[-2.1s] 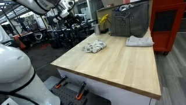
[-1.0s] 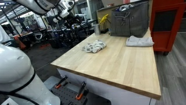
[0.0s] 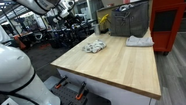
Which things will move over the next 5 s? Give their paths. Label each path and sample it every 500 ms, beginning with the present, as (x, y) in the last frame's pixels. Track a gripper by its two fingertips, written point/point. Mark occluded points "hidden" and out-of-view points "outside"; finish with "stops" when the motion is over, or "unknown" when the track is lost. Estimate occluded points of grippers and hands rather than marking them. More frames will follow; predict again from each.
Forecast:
gripper: (82, 28)/(75, 31) (82, 28)/(74, 31) (82, 31)/(75, 34) (81, 35)/(74, 38) (81, 36)/(74, 38) (81, 38)/(74, 40) (79, 40)/(72, 42) (81, 43)/(74, 45) (83, 46)/(76, 47) (82, 48)/(77, 49) (83, 49)/(82, 49)

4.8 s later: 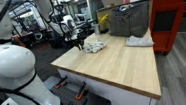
white printed towel: (95, 46) (94, 46) (90, 46) (86, 45) (86, 44) (86, 41) (86, 40) (88, 39) (97, 38) (101, 37) (108, 36)
gripper: (83, 49)/(80, 49) (83, 47)/(82, 47) (76, 41)/(76, 42) (73, 36)/(72, 36) (75, 29)/(75, 29) (80, 20)/(79, 20) (80, 18)/(80, 18) (83, 16)/(82, 16) (96, 6)/(96, 6) (105, 2)/(104, 2) outside

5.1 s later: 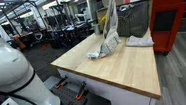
white printed towel: (109, 36) (105, 34) (94, 34) (90, 32) (89, 28) (93, 23) (95, 20) (96, 19) (93, 17) (94, 17) (91, 18)
gripper: outside outside (85, 1)/(85, 2) outside outside outside outside outside outside outside outside

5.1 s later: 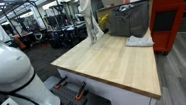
white printed towel: (90, 19) (88, 21) (102, 24) (100, 24) (92, 29) (93, 28) (101, 24) (109, 24) (102, 19) (98, 29) (98, 43)

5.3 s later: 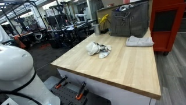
gripper: outside outside (82, 7)/(75, 13) (82, 22)/(74, 26) (82, 23)/(75, 27) (84, 33)/(77, 36) (89, 40)/(81, 42) (93, 43)/(85, 44) (96, 44)/(88, 45) (96, 47)/(91, 48) (92, 47)/(91, 47)

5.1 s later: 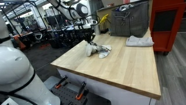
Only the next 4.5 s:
white printed towel: (98, 50) (88, 48) (85, 53) stops
gripper: (90, 45)/(90, 45) (78, 40)/(77, 40) (75, 39)/(70, 40) (82, 42)/(74, 42) (83, 48)/(78, 47) (85, 47)/(82, 43) (85, 48)/(83, 44) (85, 49)/(83, 46) (87, 53)/(88, 50) (89, 51)/(90, 50)

